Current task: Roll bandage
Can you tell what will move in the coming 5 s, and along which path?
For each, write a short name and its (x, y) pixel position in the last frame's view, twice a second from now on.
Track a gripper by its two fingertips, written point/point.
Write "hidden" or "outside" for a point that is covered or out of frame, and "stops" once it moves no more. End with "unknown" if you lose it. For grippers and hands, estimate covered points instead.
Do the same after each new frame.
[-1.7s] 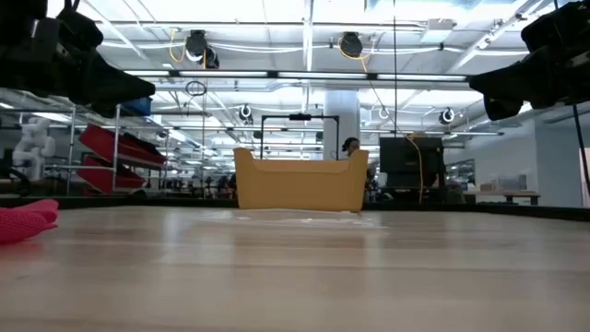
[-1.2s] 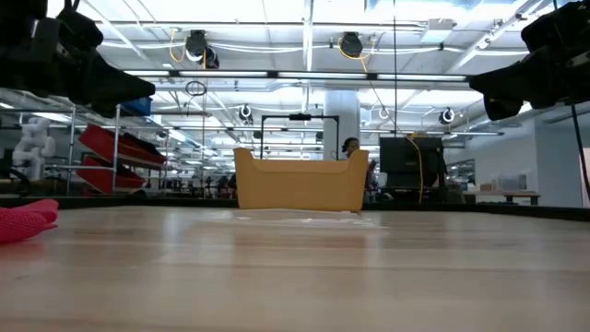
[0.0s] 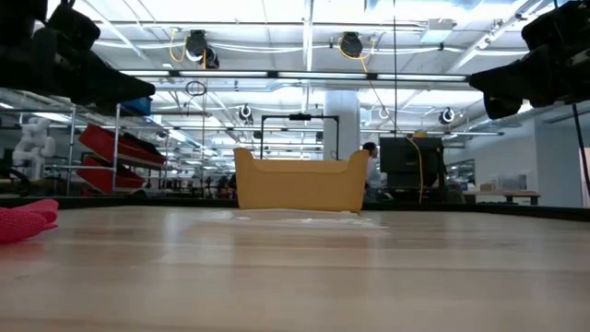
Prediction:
robot's left gripper: (154, 92)/(153, 92) (155, 77)/(155, 75) (154, 43)/(152, 41) (151, 58)/(149, 55) (140, 34)/(137, 30) (12, 81)/(8, 76) outside outside outside outside outside
robot's right gripper: (471, 79)/(471, 79) (470, 57)/(470, 57) (451, 83)/(451, 83) (414, 87)/(409, 100) (365, 76)/(359, 92) (313, 77)/(309, 96) (166, 84)/(172, 105) (137, 118)/(148, 136) (143, 131)/(154, 143) (152, 146)/(165, 154) (191, 119)/(200, 125)

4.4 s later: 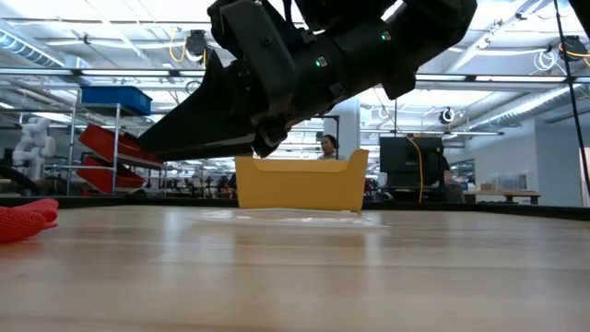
red bandage: (14, 222) (13, 222) (12, 221) (12, 221) (12, 221) (12, 221) (11, 221) (18, 212) (53, 163) (128, 122) (223, 106)
robot's left gripper: outside outside outside outside outside outside outside outside (2, 92)/(2, 92) (155, 34)/(154, 34) (222, 22)/(222, 22)
robot's right gripper: (148, 142)/(161, 151) (180, 122)/(190, 129) (221, 125)/(228, 130) (232, 130)/(238, 136) (231, 130)/(239, 135) (231, 132)/(238, 133) (232, 134)/(239, 135) (233, 131)/(240, 135) (260, 22)/(260, 42) outside/(274, 0) outside/(273, 5)

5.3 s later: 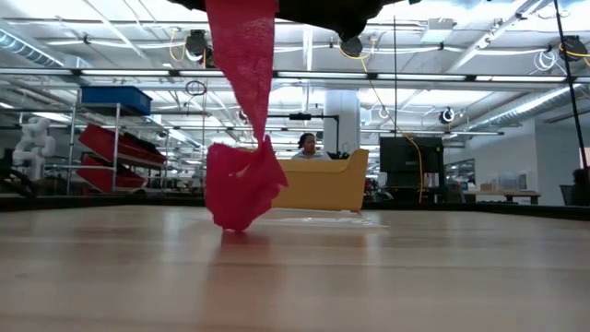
red bandage: (243, 109) (267, 113) (272, 109) (276, 106) (277, 104) (268, 105) (248, 100) (262, 87) (267, 88) (297, 105) (292, 121)
robot's left gripper: (231, 14)/(231, 14) outside outside outside outside outside outside outside outside outside outside
robot's right gripper: outside/(270, 10) outside outside outside outside outside outside (281, 69)/(291, 91) (273, 107)/(284, 118) (303, 153)/(303, 153) (326, 180)/(326, 181)

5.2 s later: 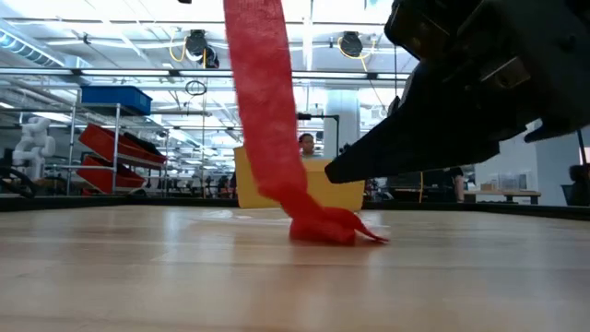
red bandage: (281, 127) (263, 131) (251, 134) (267, 136) (292, 141) (296, 144) (295, 146) (293, 145) (291, 144) stops
robot's left gripper: outside outside outside (278, 42)/(278, 41) (303, 53)/(303, 52) (306, 57)/(306, 56) (305, 61)/(305, 60) (305, 63)/(305, 62) (300, 55)/(300, 54) (300, 58)/(300, 58) (302, 53)/(302, 52)
robot's right gripper: (329, 170)/(330, 173) (334, 54)/(334, 72) (364, 55)/(362, 67) (370, 84)/(365, 102) (354, 76)/(351, 93) (337, 108)/(336, 119) (316, 125)/(316, 135) (317, 134)/(315, 143) (328, 102)/(317, 125) (311, 100)/(311, 118) (301, 99)/(305, 116)

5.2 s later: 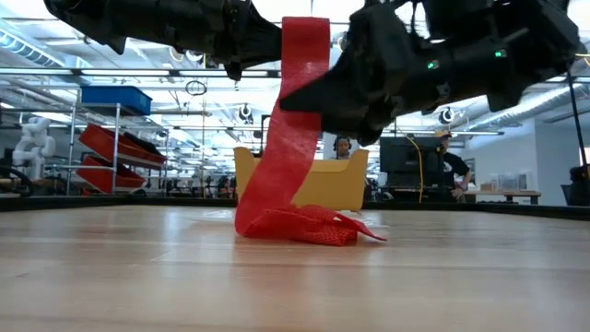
red bandage: (291, 138) (299, 130) (301, 125) (299, 124) (309, 118) (316, 115) (321, 114) (327, 107) (330, 113) (333, 123) (328, 112)
robot's left gripper: (304, 48)/(304, 47) (295, 29)/(295, 28) (289, 31)/(289, 29) (285, 21)/(285, 20) (276, 28)/(275, 26) (280, 49)/(280, 47) (290, 87)/(290, 85) (298, 109)/(299, 108) (300, 95)/(301, 95) (304, 83)/(304, 83) (296, 39)/(296, 40)
robot's right gripper: (281, 109)/(286, 121) (294, 128)/(294, 128) (292, 123)/(292, 123) (292, 120)/(292, 120) (306, 102)/(306, 102) (305, 101)/(305, 101) (306, 65)/(306, 65) (305, 21)/(305, 21) (307, 40)/(307, 40) (317, 53)/(311, 46) (325, 66)/(326, 47)

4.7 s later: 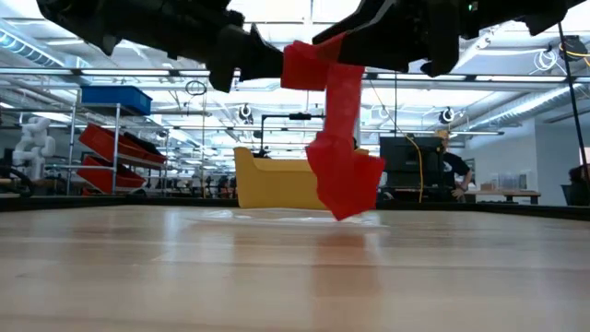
red bandage: (334, 126) (325, 109) (320, 117) (312, 112) (307, 104) (294, 101) (288, 105) (315, 101) (315, 104) (312, 103) (303, 99)
robot's left gripper: (301, 66)/(302, 67) (295, 33)/(296, 34) (297, 29)/(297, 30) outside outside outside outside (295, 9)/(295, 9) outside outside outside
robot's right gripper: (319, 52)/(315, 42) (333, 62)/(334, 27) (338, 30)/(337, 27) outside/(369, 9) (340, 8)/(319, 40) (305, 28)/(290, 45) (308, 93)/(308, 93) (335, 105)/(335, 94) (342, 55)/(344, 52) (307, 42)/(304, 58) (292, 52)/(292, 53)

